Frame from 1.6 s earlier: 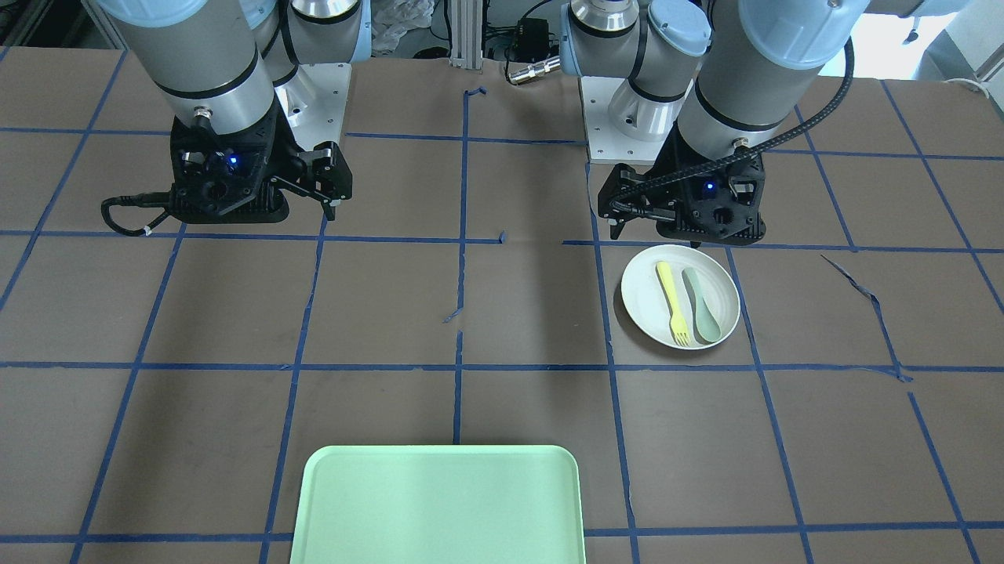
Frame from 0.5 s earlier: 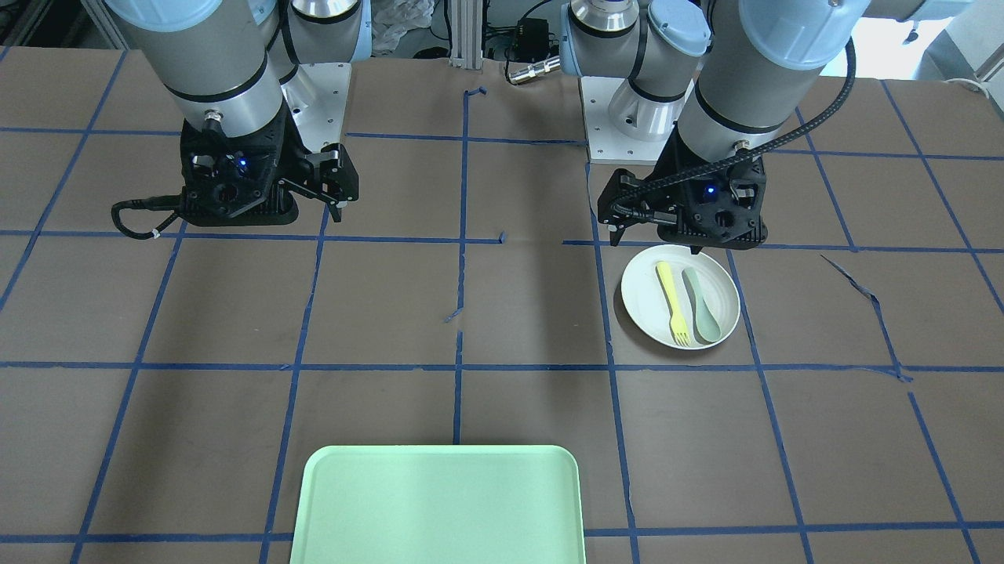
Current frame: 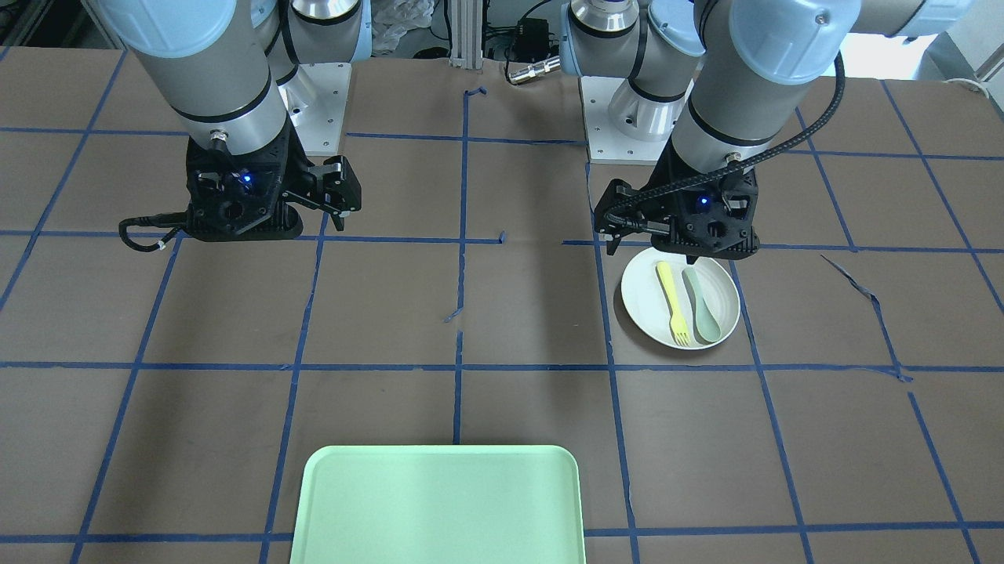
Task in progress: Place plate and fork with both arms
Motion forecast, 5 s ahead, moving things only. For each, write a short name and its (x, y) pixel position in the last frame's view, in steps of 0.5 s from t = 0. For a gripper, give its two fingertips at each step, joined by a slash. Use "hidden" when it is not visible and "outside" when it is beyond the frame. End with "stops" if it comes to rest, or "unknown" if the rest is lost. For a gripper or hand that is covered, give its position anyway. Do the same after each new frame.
robot's left gripper: (685, 259)/(613, 251) (689, 254)/(616, 247) (695, 250)/(621, 246) (773, 263)/(705, 267) (816, 270)/(761, 280) (782, 278)/(736, 284) (759, 282)/(722, 285) (742, 283)/(711, 284) (745, 284)/(716, 286) (729, 287)/(722, 288) (738, 293)/(733, 293)

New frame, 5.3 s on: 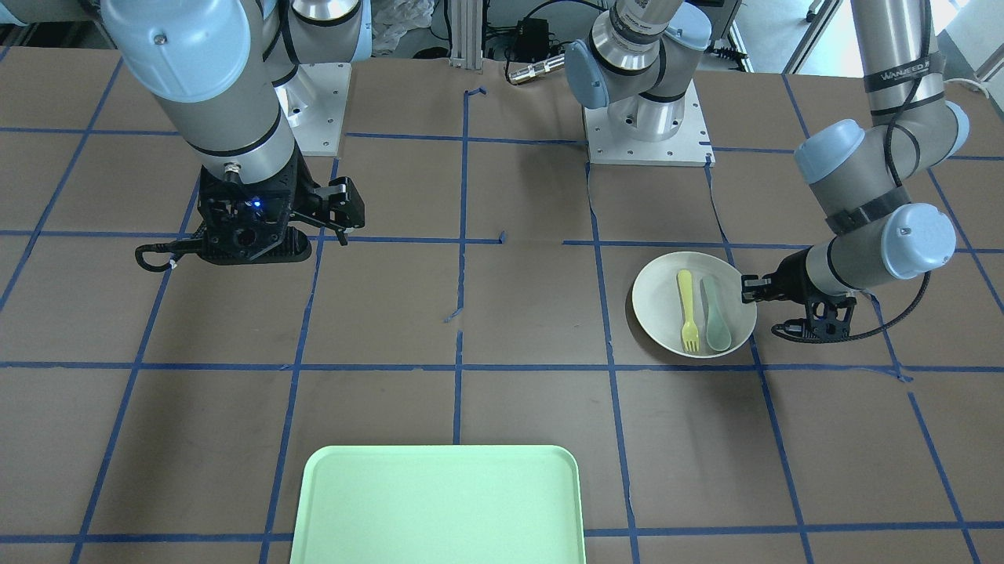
white round plate: (693, 304) (680, 320) (667, 336) (631, 362) (579, 420) (528, 507) (486, 528) (452, 530) (443, 525) stops
yellow plastic fork: (687, 310) (669, 327) (651, 343) (614, 371) (561, 431) (511, 521) (469, 542) (435, 544) (427, 536) stops
pale green spoon: (715, 315) (693, 330) (671, 345) (632, 371) (580, 429) (529, 516) (488, 537) (454, 540) (446, 534) stops
robot's left gripper: (745, 297)/(743, 297) (746, 295)/(743, 295) (735, 307)/(733, 307) (674, 341)/(672, 342) (625, 408)/(623, 408) (590, 483)/(588, 484) (542, 501)/(539, 502) (518, 506)/(515, 507) (511, 507)/(508, 508) (530, 504)/(494, 510) (622, 457)/(559, 466)
robot's right gripper: (342, 240)/(265, 244) (340, 239)/(262, 243) (337, 239)/(259, 243) (332, 236)/(254, 241) (331, 232)/(252, 237) (330, 230)/(252, 236) (331, 230)/(252, 235) (331, 230)/(253, 235) (331, 230)/(253, 235) (329, 233)/(250, 239) (340, 303)/(261, 310)

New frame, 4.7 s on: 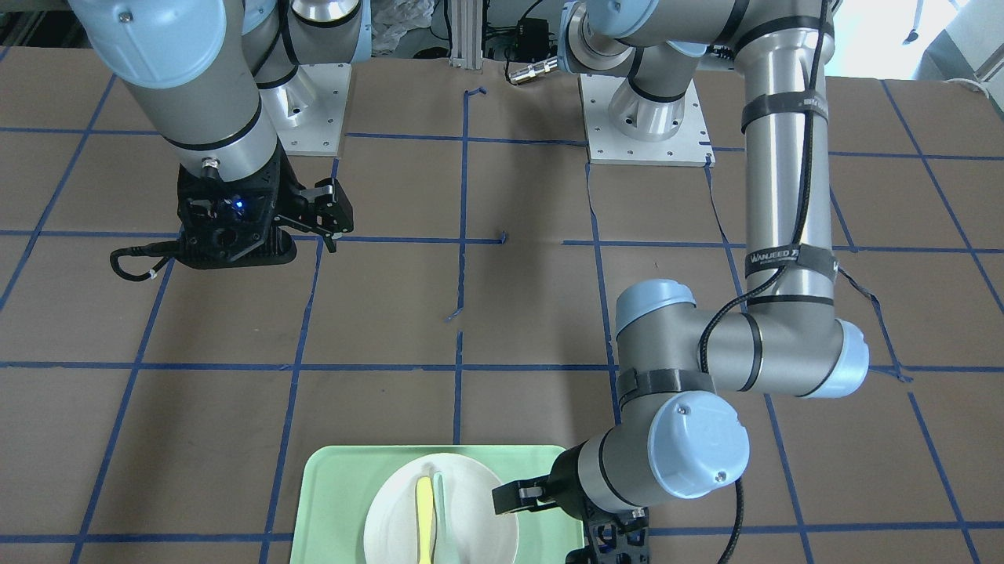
robot's left gripper: (553, 497)/(502, 506) (652, 435)/(588, 443) (726, 358)/(659, 363) (745, 309)/(678, 315) (744, 301)/(679, 307) (735, 301)/(671, 307) stops
robot's right gripper: (331, 245)/(250, 251) (349, 331)/(271, 338) (383, 389)/(311, 399) (411, 450)/(357, 458) (428, 494)/(379, 501) (430, 517)/(399, 521) (433, 524)/(401, 528) (432, 527)/(401, 530) (440, 524)/(409, 527) (440, 525)/(408, 529) (435, 529)/(400, 532)

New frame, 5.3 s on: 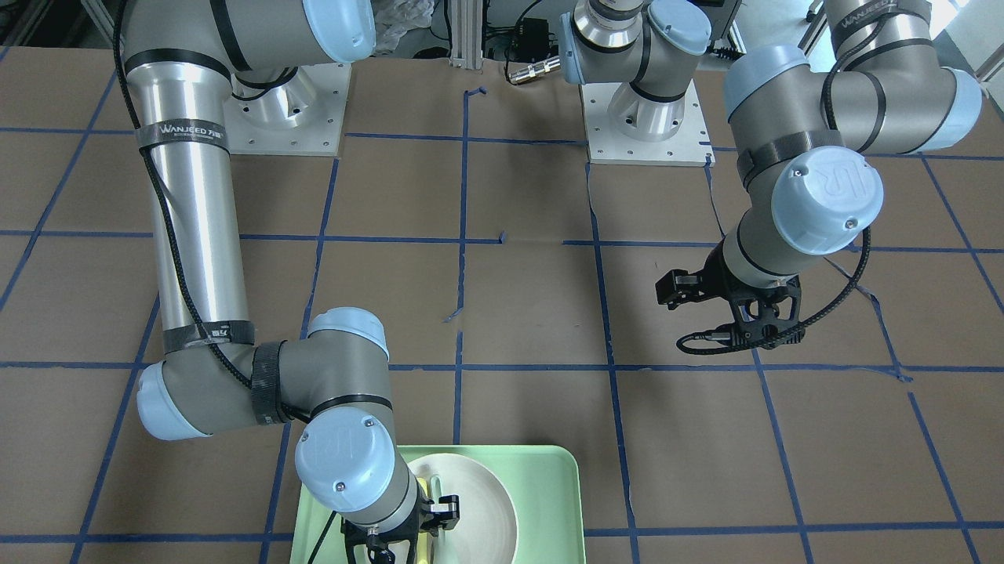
yellow plastic fork: (424, 534) (424, 534) (423, 534) (422, 533) (421, 533) (419, 532) (401, 530) (370, 527) (341, 525) (354, 528) (361, 530)
robot's left gripper: (735, 298)/(672, 303) (735, 299)/(672, 304) (735, 299)/(672, 304) (736, 300)/(673, 304) (740, 300)/(676, 304) (742, 300)/(678, 303) (756, 300)/(692, 305) stops
robot's right gripper: (435, 529)/(398, 533) (435, 529)/(399, 533) (432, 529)/(395, 533) (432, 526)/(395, 531) (432, 523)/(399, 527) (417, 523)/(411, 524) (416, 515)/(410, 515) (361, 514)/(355, 515) (349, 510)/(343, 511) (351, 516)/(344, 518) (350, 506)/(303, 516)

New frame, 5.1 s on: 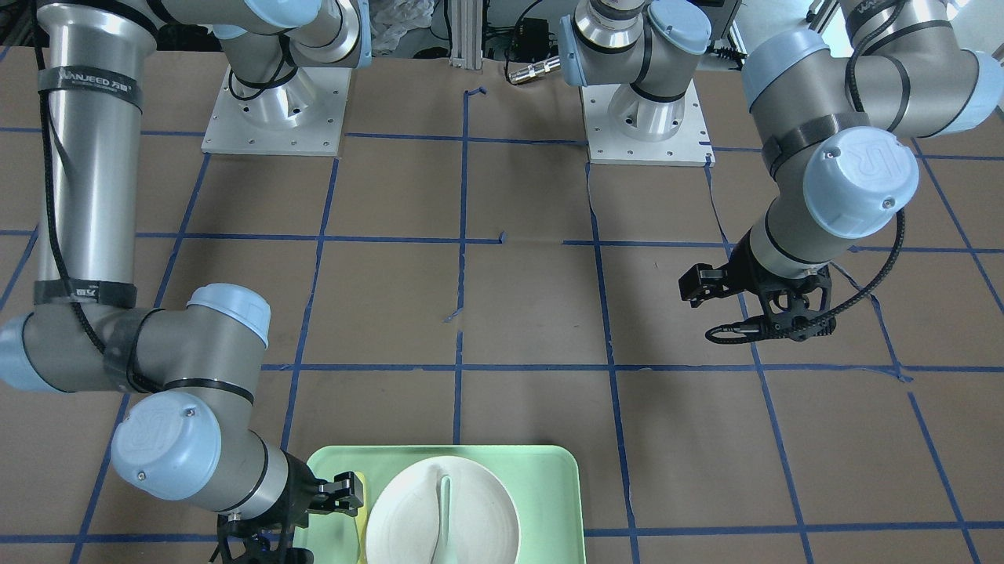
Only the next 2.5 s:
robot's left gripper: (759, 295)/(694, 301) (768, 290)/(701, 296) (788, 279)/(717, 286) (750, 271)/(682, 277) (737, 255)/(665, 260) (716, 241)/(641, 243)
robot's right gripper: (347, 500)/(294, 511) (313, 393)/(238, 406) (267, 303)/(183, 314) (272, 242)/(187, 251) (289, 231)/(207, 240) (290, 231)/(209, 240)

